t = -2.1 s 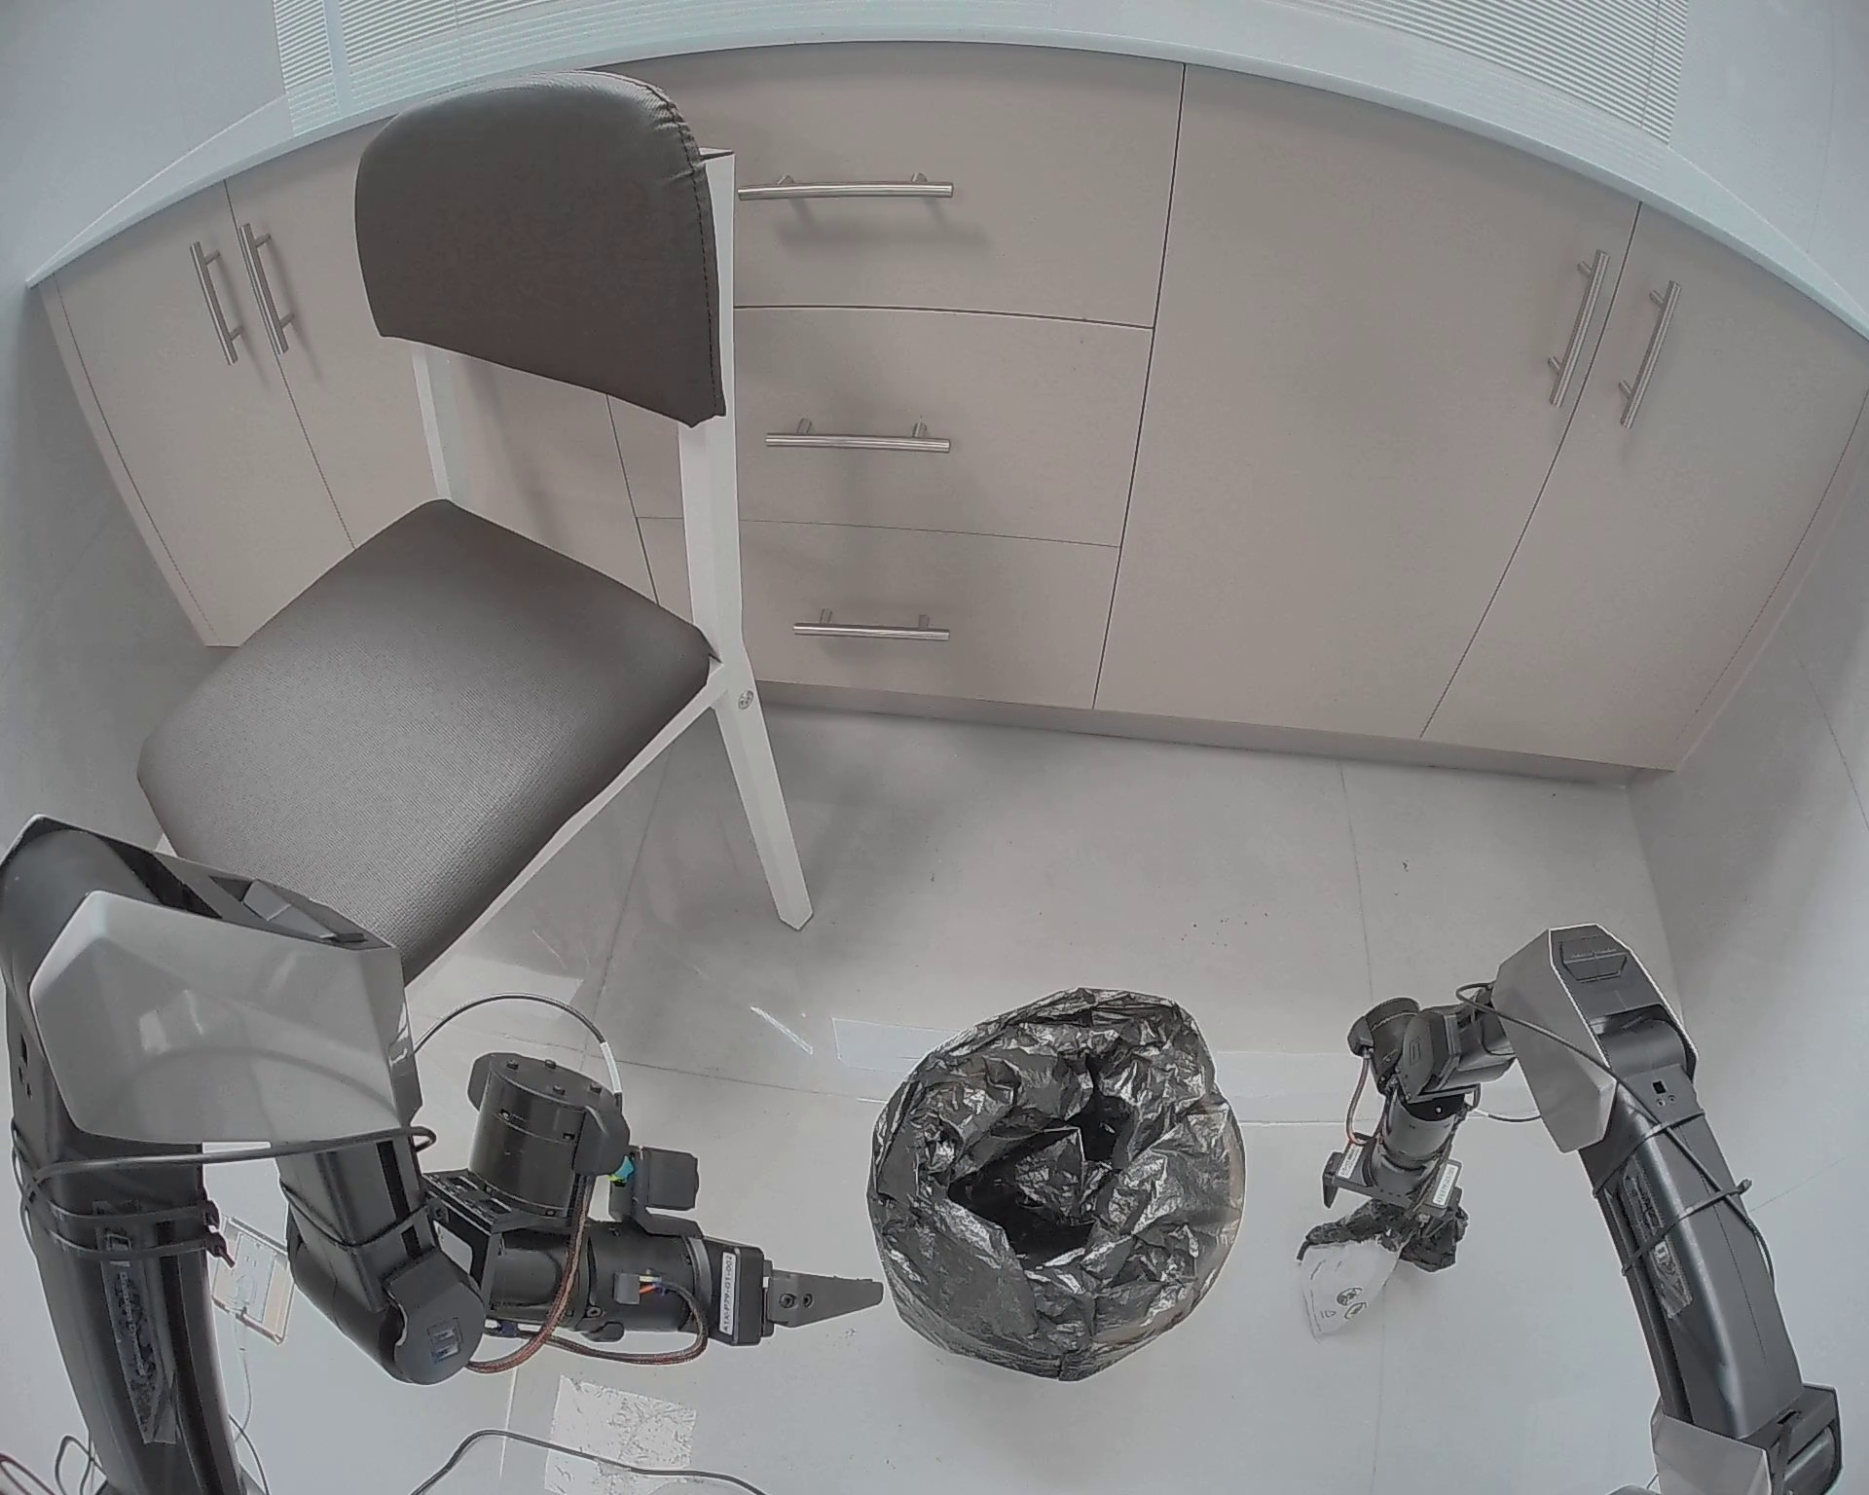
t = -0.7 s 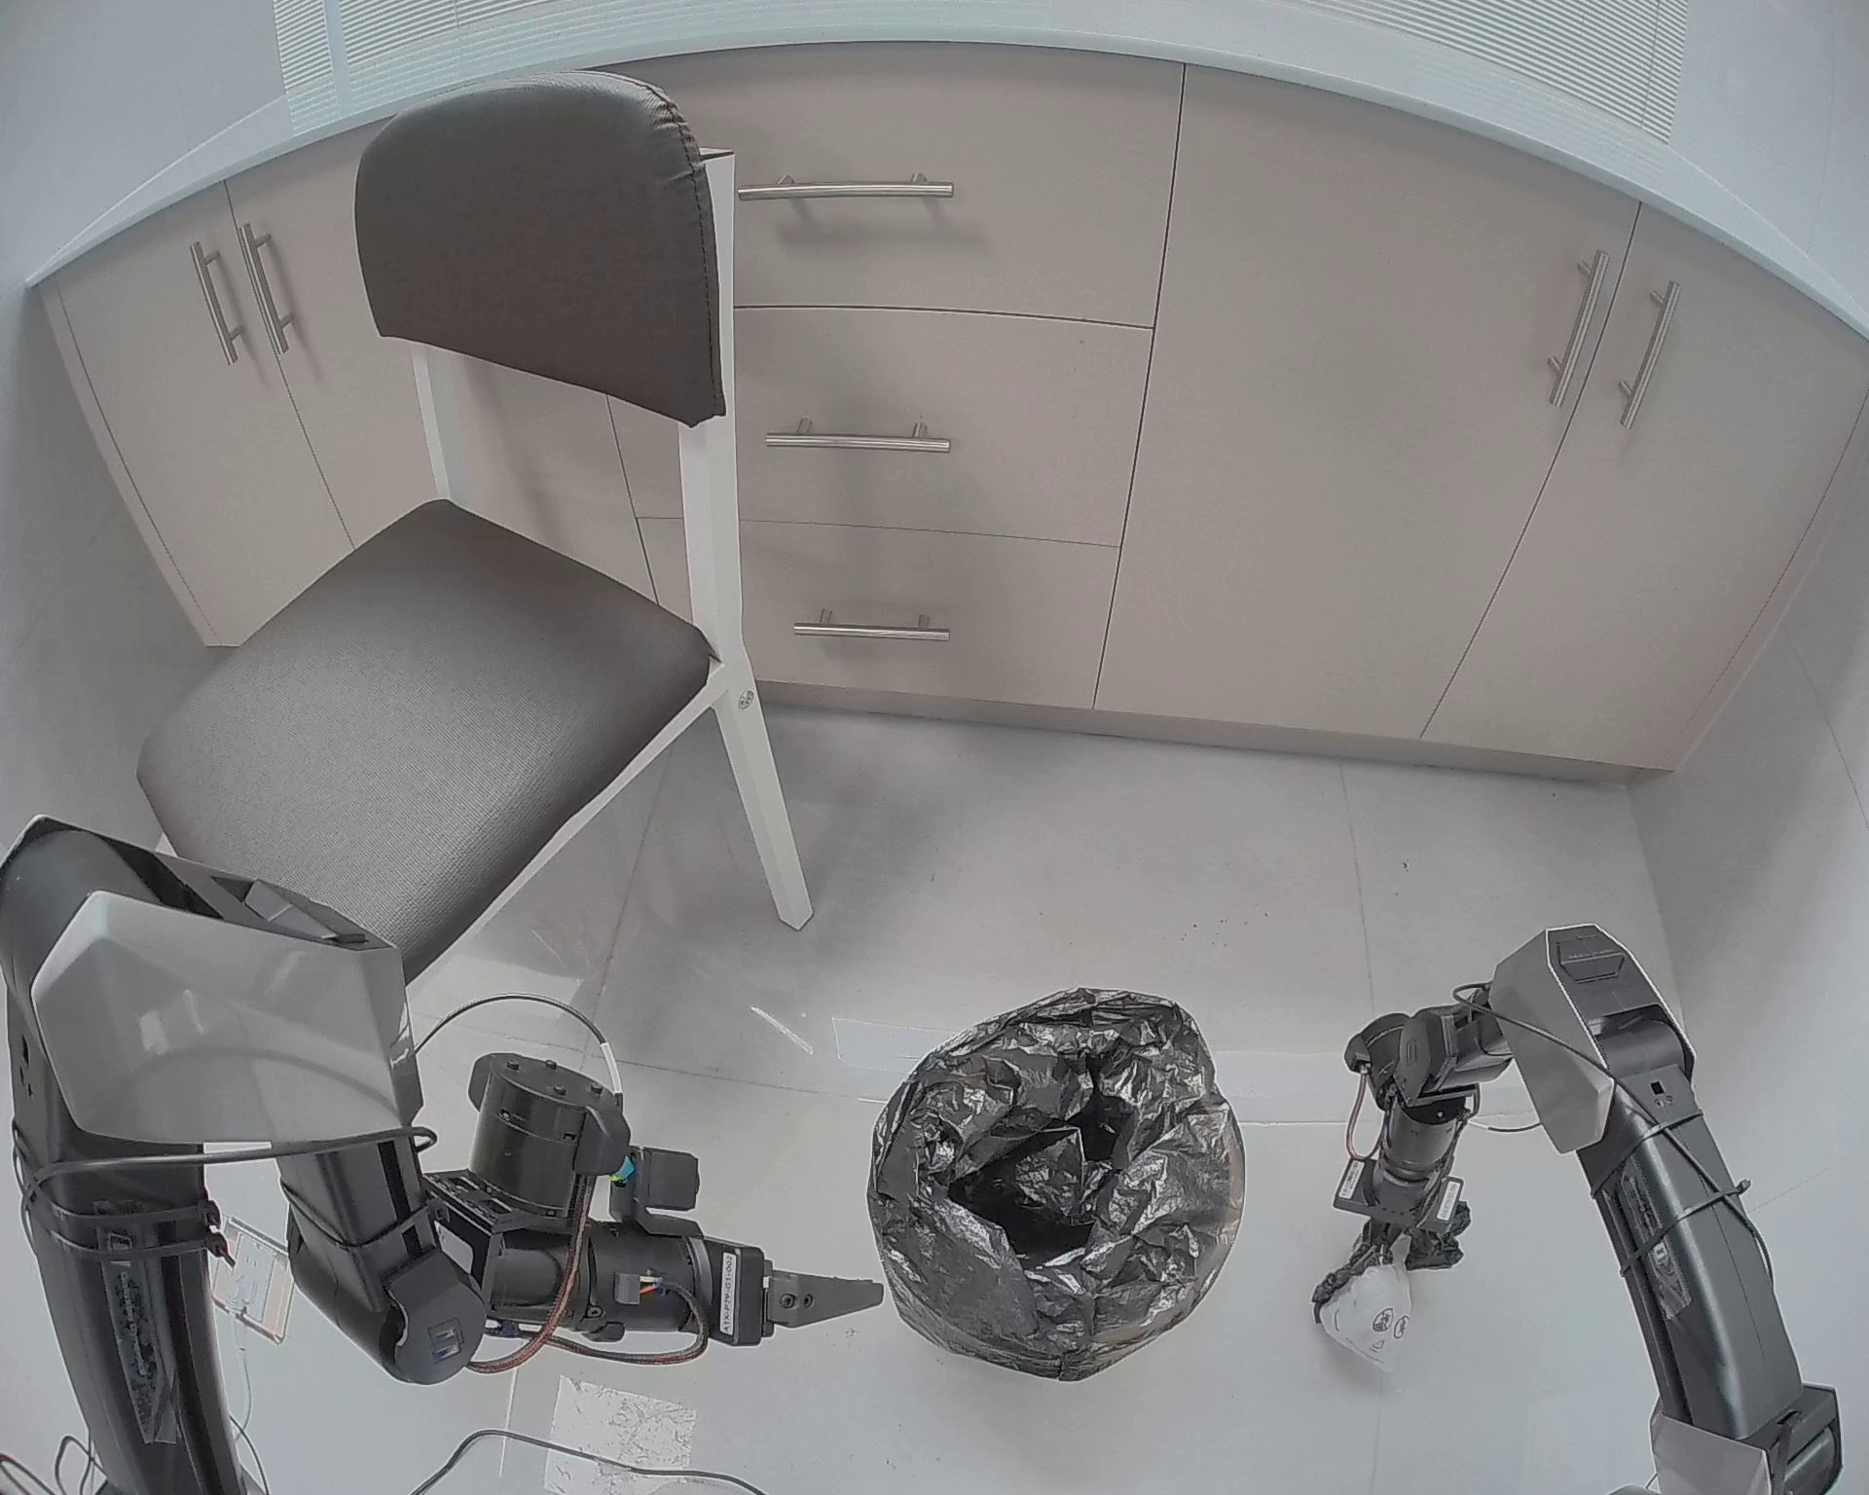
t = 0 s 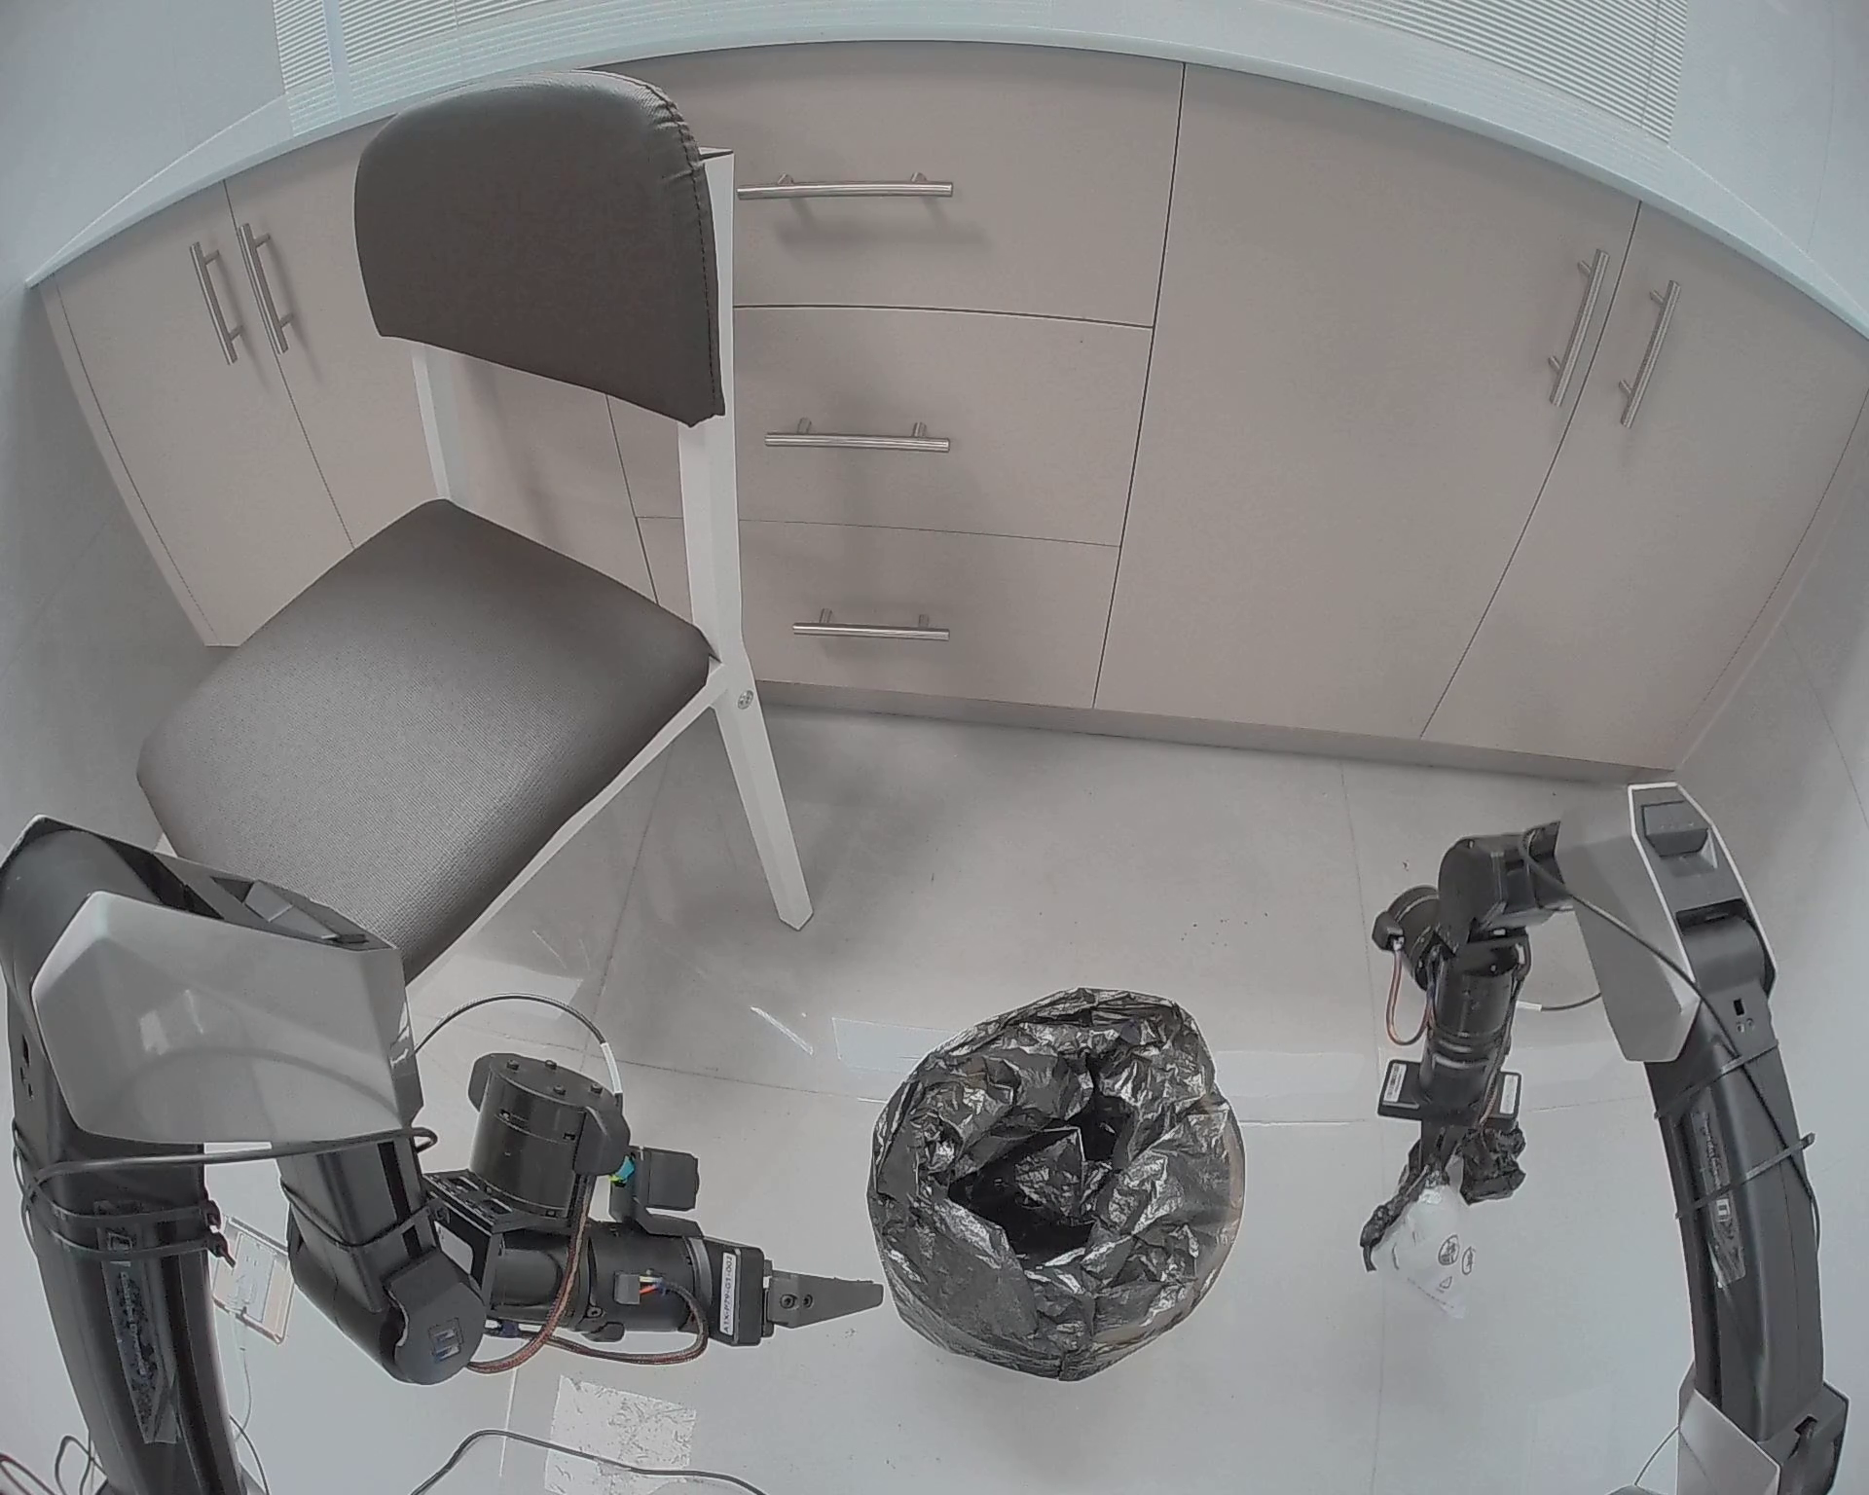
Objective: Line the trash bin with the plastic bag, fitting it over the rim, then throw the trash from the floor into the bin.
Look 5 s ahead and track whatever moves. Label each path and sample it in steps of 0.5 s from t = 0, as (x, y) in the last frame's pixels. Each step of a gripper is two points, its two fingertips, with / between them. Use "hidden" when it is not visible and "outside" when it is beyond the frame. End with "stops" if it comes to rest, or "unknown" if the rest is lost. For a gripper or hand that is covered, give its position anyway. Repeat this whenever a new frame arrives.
white crumpled wrapper: (1425, 1244) (1427, 1166) (1321, 1157) (1197, 1178) (1139, 1203) (1117, 1203) (1098, 1206) stops
crumpled black plastic scrap: (1440, 1180) (1419, 1094) (1275, 1104) (1126, 1151) (1066, 1183) (1052, 1180) (1043, 1180) stops
robot's right gripper: (1431, 1165)/(1437, 1166) (1429, 1053)/(1437, 1053) (1283, 1064)/(1292, 1060) (1106, 1105)/(1115, 1101) (1063, 1134)/(1071, 1130) (1046, 1131)/(1054, 1127) (1003, 1157)/(1102, 1101) (986, 1163)/(1125, 1085) (1046, 1125)/(1052, 1122) (1027, 1108)/(1033, 1105) (1065, 1113)/(1071, 1111)

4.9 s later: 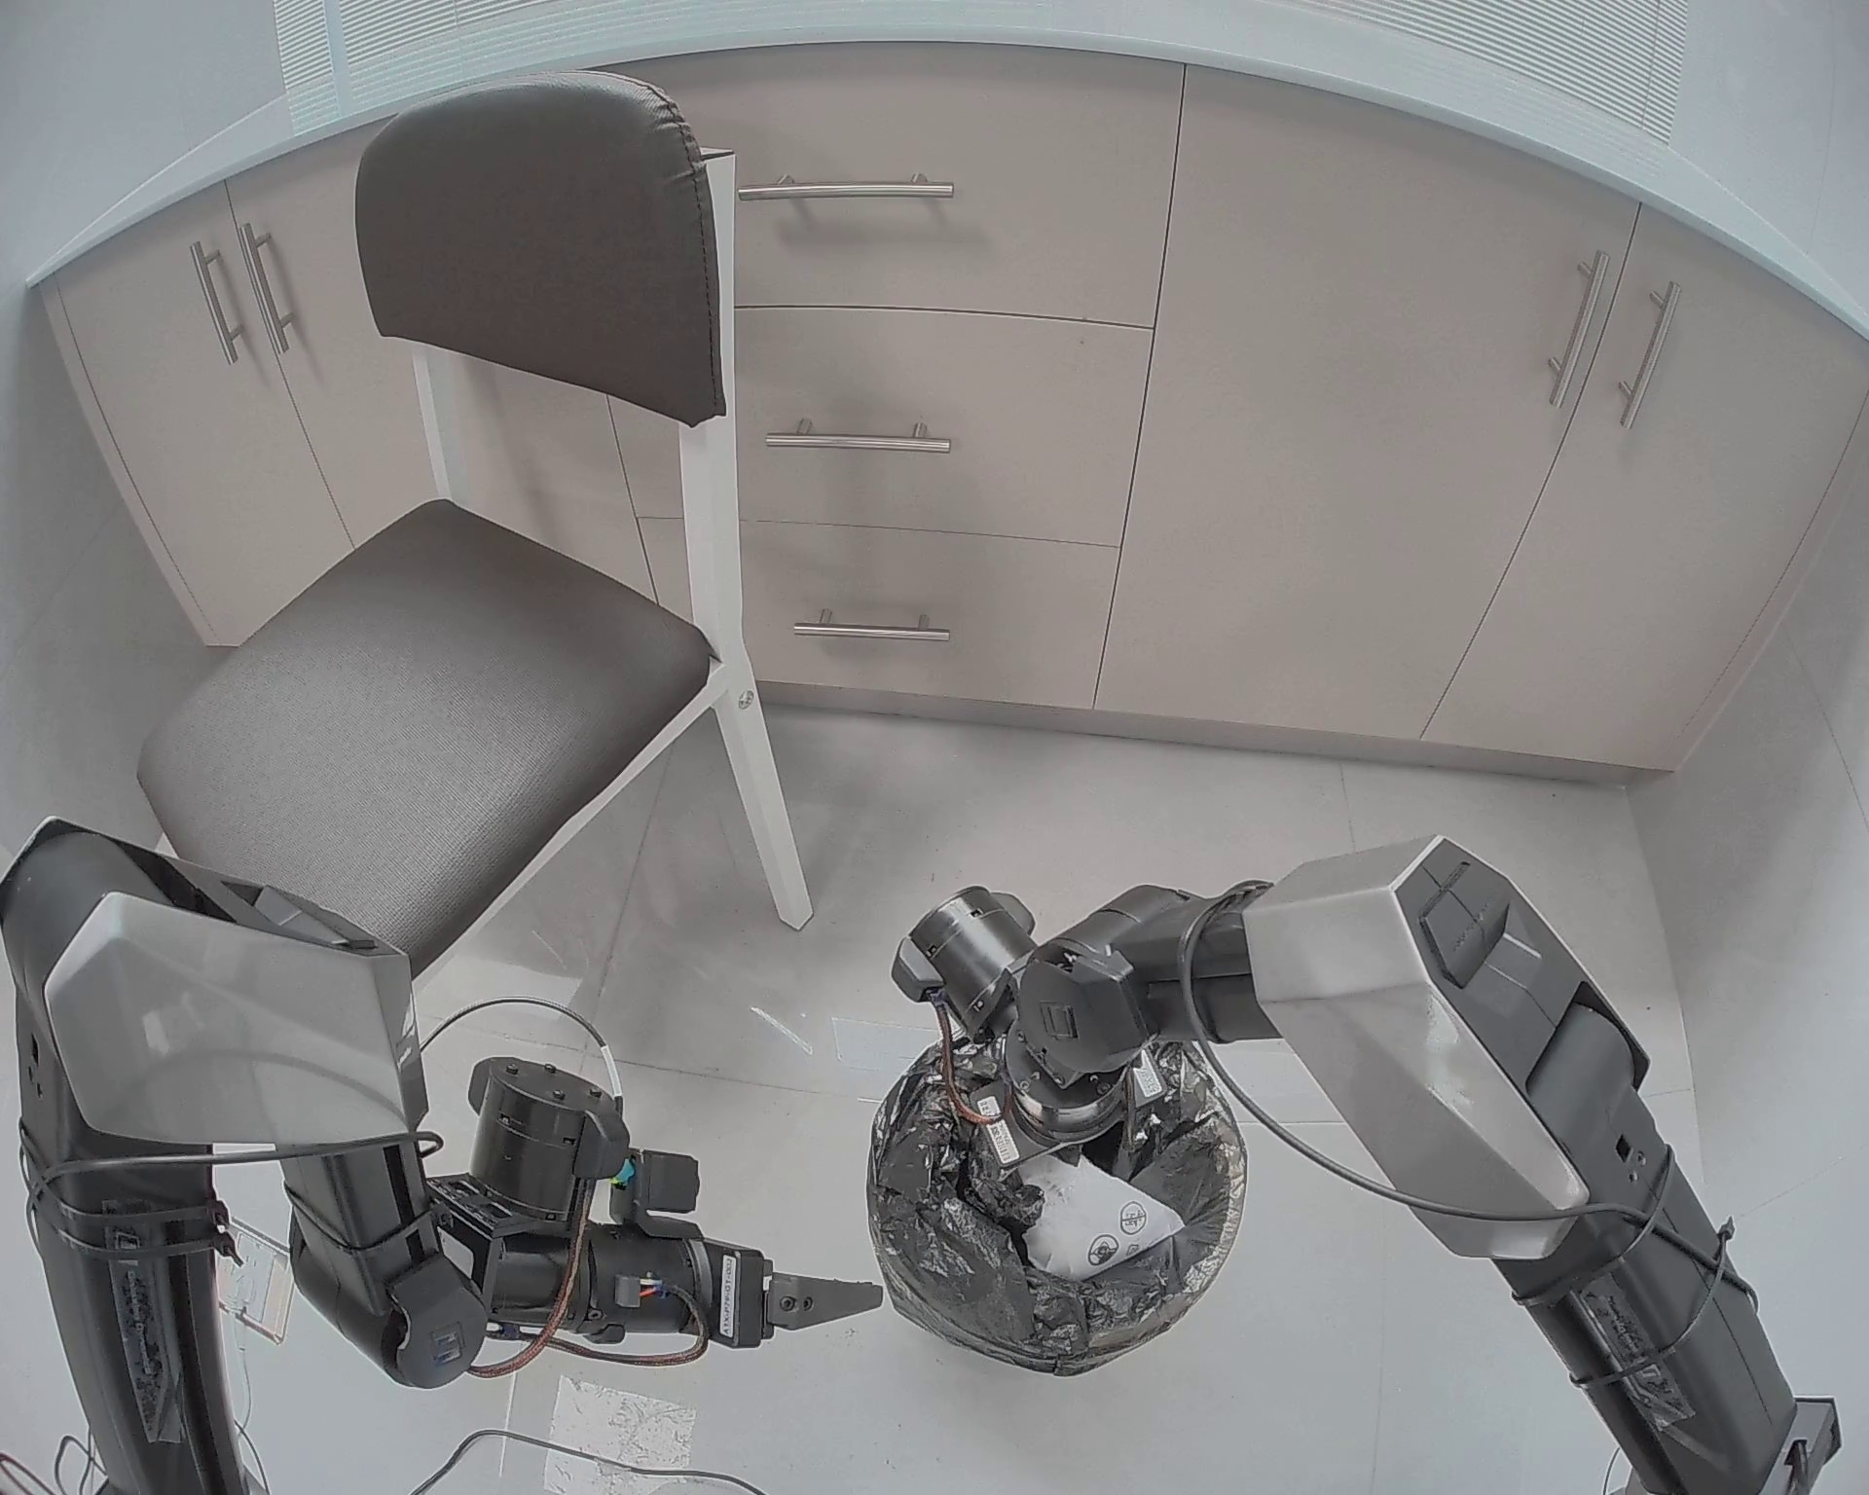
robot's right gripper: (1065, 1112)/(1070, 1109) (1070, 1139)/(1075, 1136) (1078, 1148)/(1083, 1146) (1064, 1148)/(1069, 1145) (1036, 1175)/(1041, 1172) (1070, 1149)/(1074, 1147) (1082, 1178)/(1087, 1176) (1091, 1186)/(1096, 1185) (1077, 1183)/(1081, 1181) (1113, 1159)/(1119, 1156) (1162, 1052)/(1167, 1048)

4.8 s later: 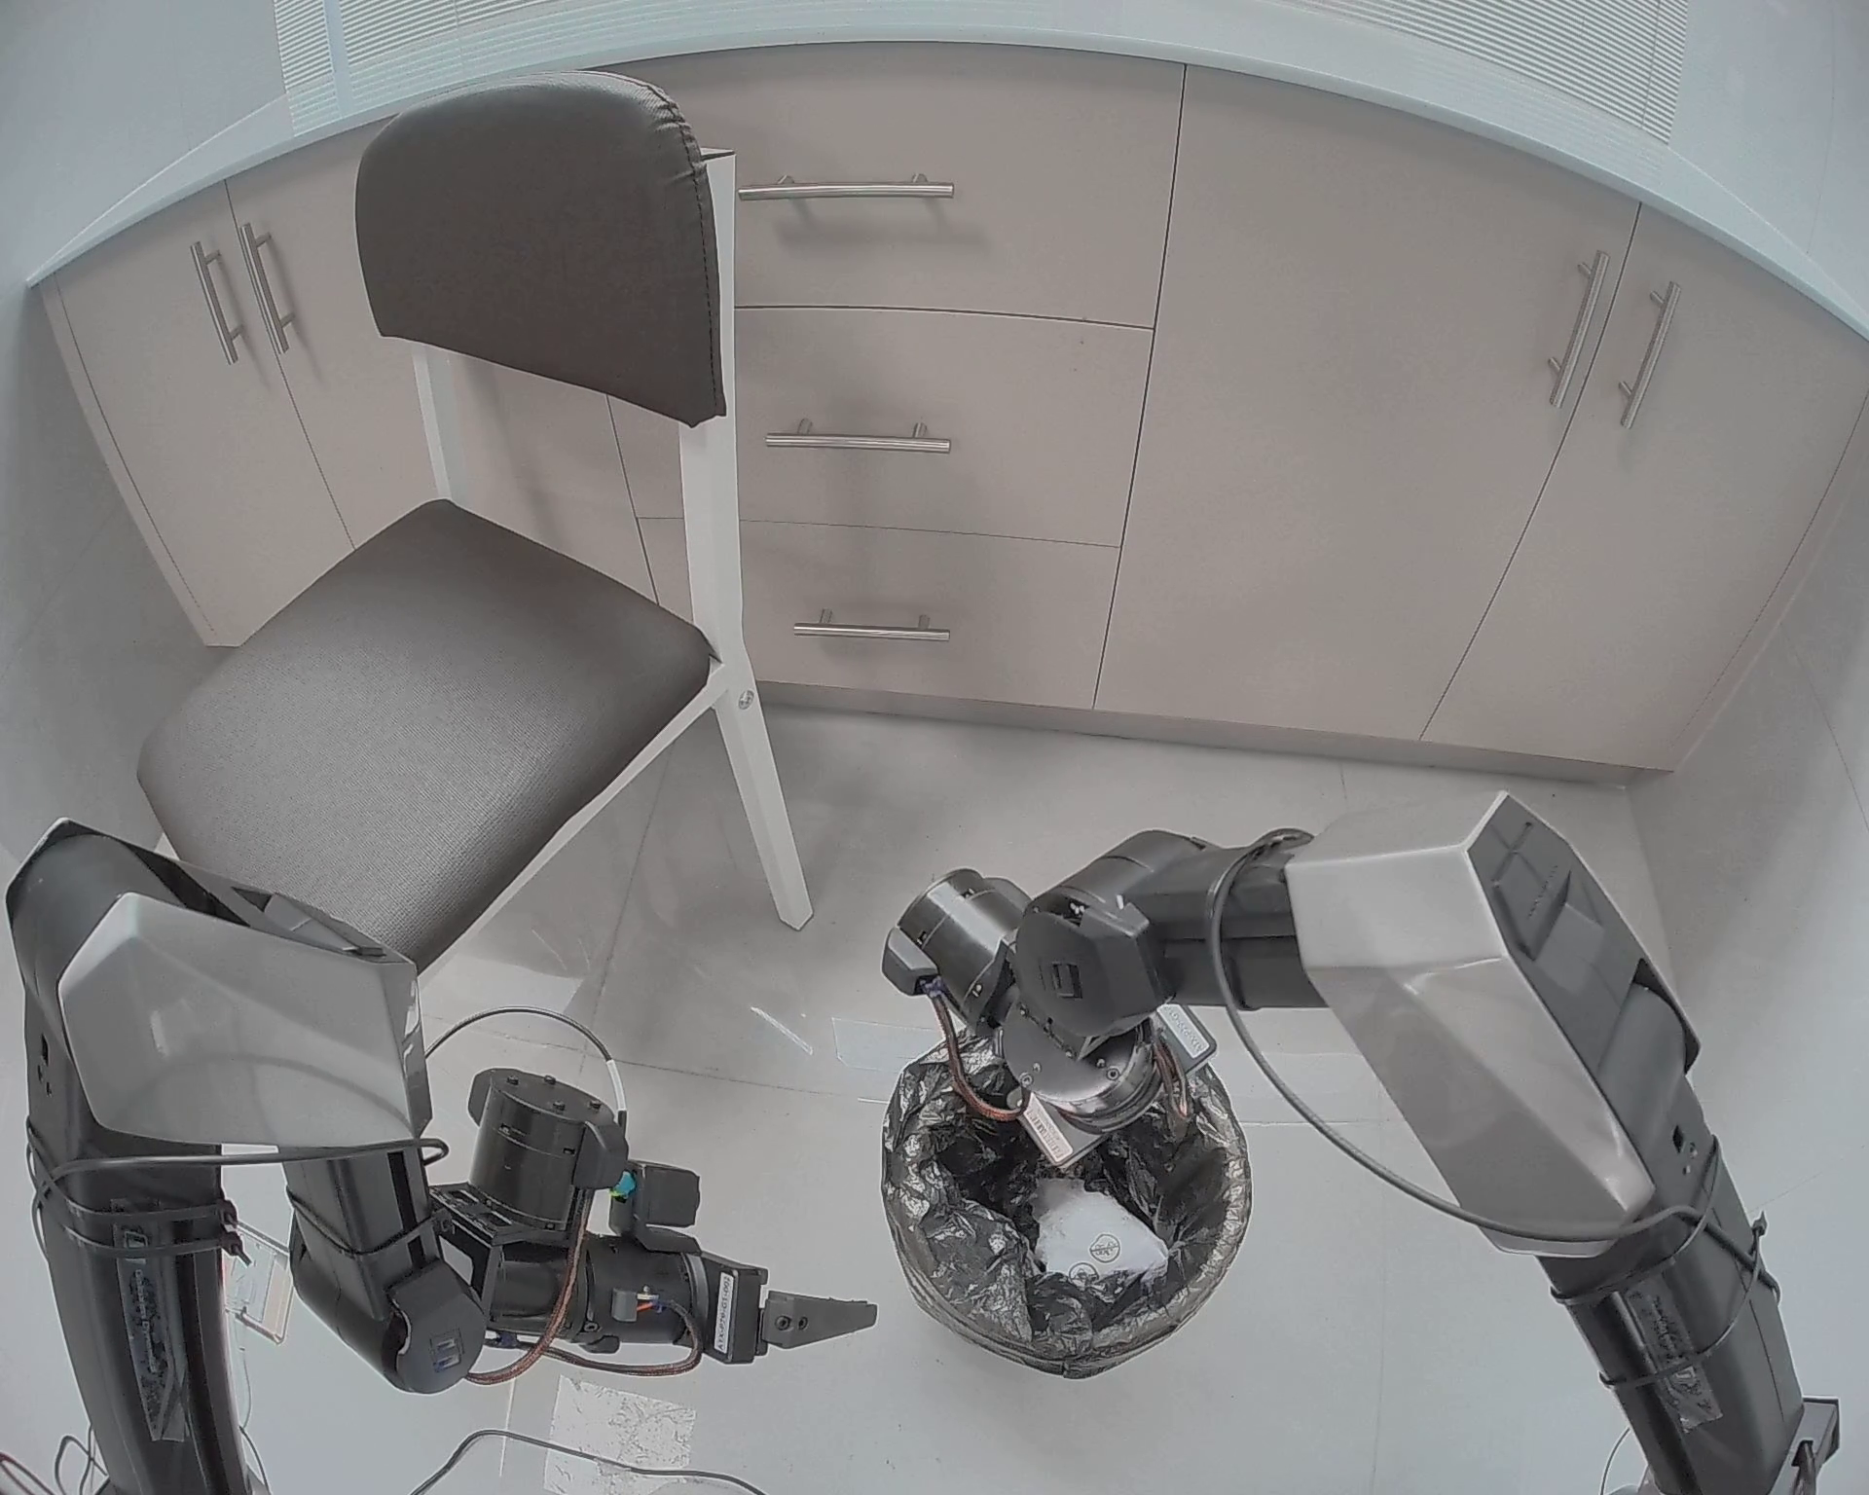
robot's left gripper: (764, 1278)/(870, 1313) (763, 1256)/(869, 1303) (742, 1284)/(855, 1333) (576, 1091)/(728, 1135) (194, 947)/(344, 962) (8, 1091)/(137, 1116) (24, 1247)/(148, 1285) (85, 1276)/(201, 1327) (88, 1263)/(217, 1334) stops
robot's right gripper: (1129, 1087)/(1134, 1084) (1266, 965)/(1272, 959) (1699, 774)/(1705, 767) outside outside outside outside outside outside outside (1851, 1192)/(1855, 1190)

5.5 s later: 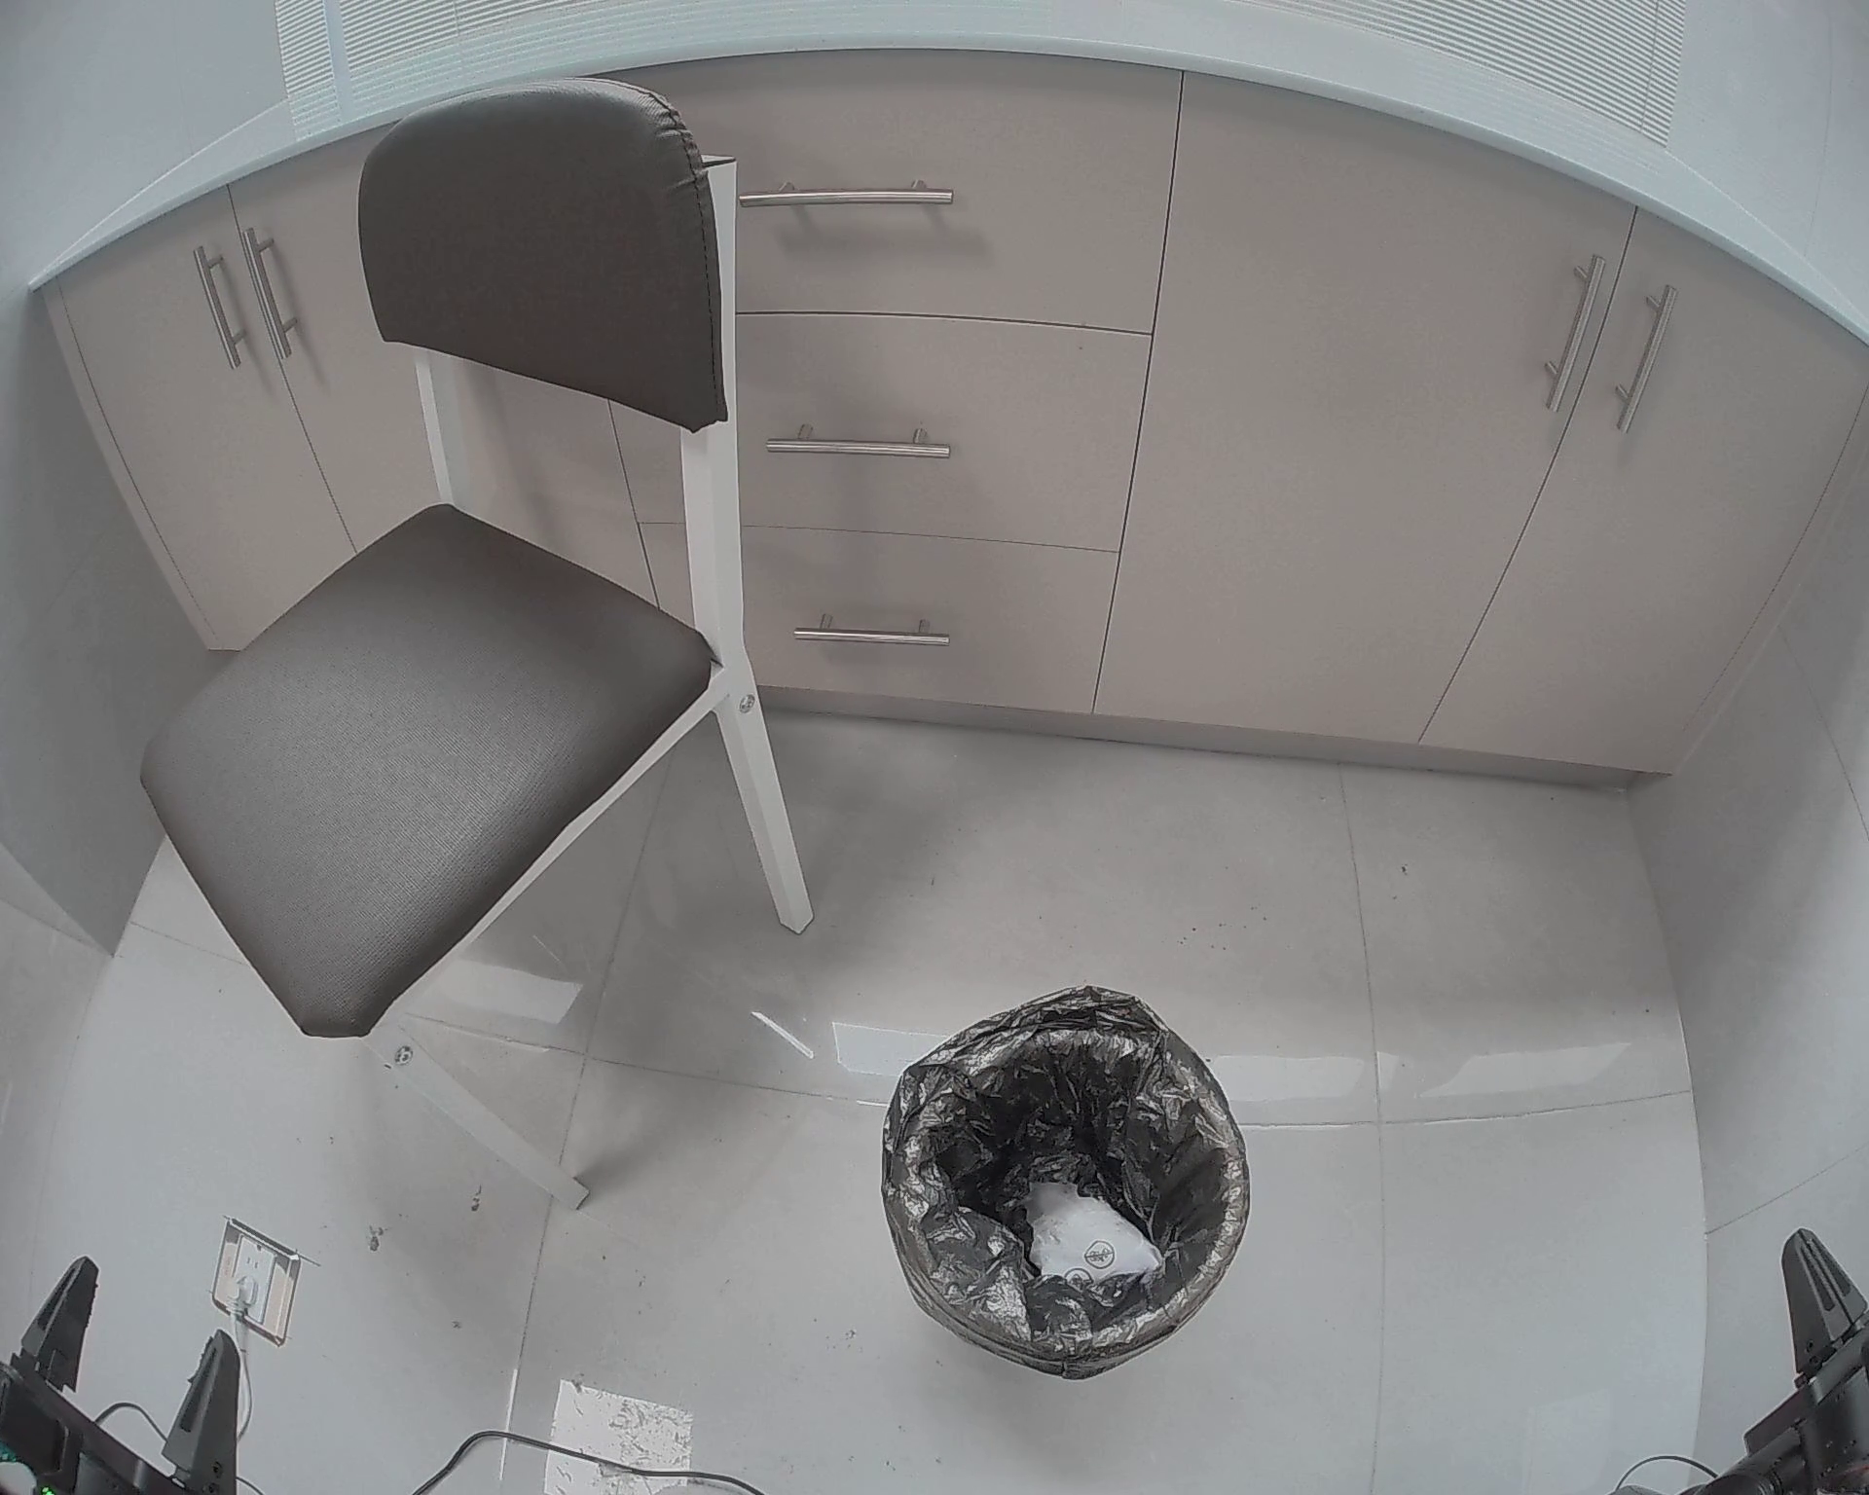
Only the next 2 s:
robot's left gripper: (96, 1268)/(223, 1336) (84, 1266)/(207, 1321) (33, 1251)/(160, 1291) (82, 1252)/(210, 1316) (80, 1251)/(212, 1317)

